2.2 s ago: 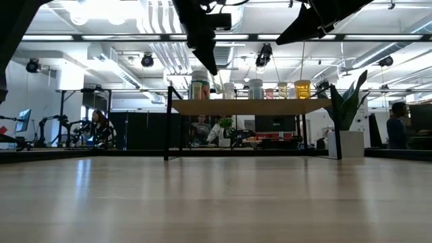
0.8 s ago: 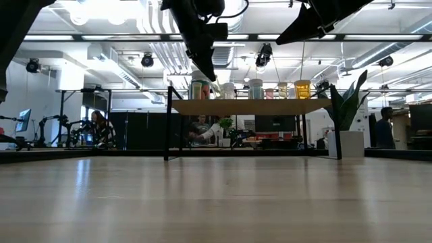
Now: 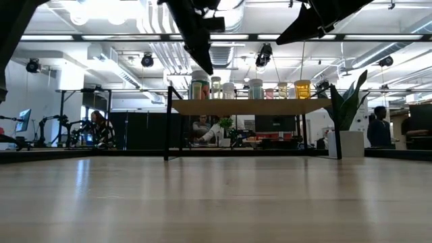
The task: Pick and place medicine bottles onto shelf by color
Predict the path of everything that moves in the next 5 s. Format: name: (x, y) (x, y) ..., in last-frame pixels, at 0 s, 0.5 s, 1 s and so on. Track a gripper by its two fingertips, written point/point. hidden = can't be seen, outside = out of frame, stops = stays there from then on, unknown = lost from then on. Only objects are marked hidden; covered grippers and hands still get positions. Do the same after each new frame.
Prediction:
pink pill bottle: hidden hidden hidden hidden hidden hidden (20, 69) (116, 104) (211, 140) (206, 142) (199, 146)
robot's left gripper: (210, 75)/(211, 75) (177, 39)/(174, 37) outside outside outside outside (47, 65)/(24, 59) (205, 91)/(200, 92) (210, 124)/(205, 126) (202, 131)/(197, 132) (197, 135)/(190, 136)

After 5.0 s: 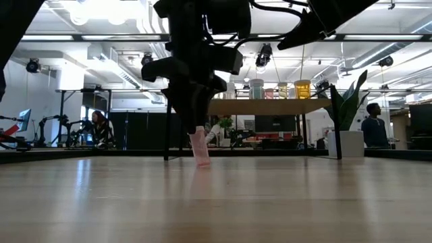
pink pill bottle: (199, 146) (202, 147) (203, 148) (203, 148) (203, 148) (203, 148) (205, 139) (223, 87) (255, 68) (264, 86) (265, 87)
robot's left gripper: (197, 135)/(190, 136) (205, 123)/(195, 124) (186, 63)/(177, 57) (155, 32)/(152, 29) (143, 32)/(140, 30) stops
robot's right gripper: (279, 47)/(279, 47) (279, 47)/(279, 47) (271, 45)/(271, 45) (241, 68)/(241, 70) (218, 107)/(221, 109) (200, 134)/(205, 132) (200, 134)/(202, 134) (218, 68)/(220, 71) (256, 59)/(261, 60) (260, 76)/(266, 77) (261, 78)/(269, 79)

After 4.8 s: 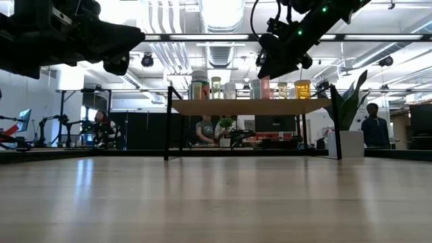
robot's left gripper: (143, 35)/(140, 32) (143, 35)/(140, 32) (143, 37)/(141, 35) (143, 37)/(141, 34) (143, 37)/(141, 35) (143, 42)/(141, 40) (141, 47)/(139, 45) (128, 51)/(127, 49) (127, 69)/(126, 68) (122, 52)/(121, 50) (111, 48)/(110, 47)
robot's right gripper: (260, 77)/(268, 78) (261, 78)/(270, 79) (261, 62)/(267, 63) (273, 84)/(273, 84) (272, 84)/(272, 84) (277, 61)/(277, 61) (316, 41)/(316, 41) (338, 40)/(338, 40) (331, 65)/(331, 65) (330, 71)/(330, 71) (335, 75)/(335, 75)

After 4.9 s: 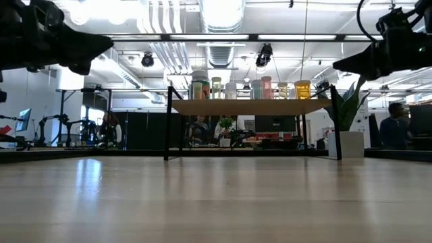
robot's right gripper: (333, 72)/(333, 72) (331, 79)/(331, 79) (331, 82)/(331, 83) stops

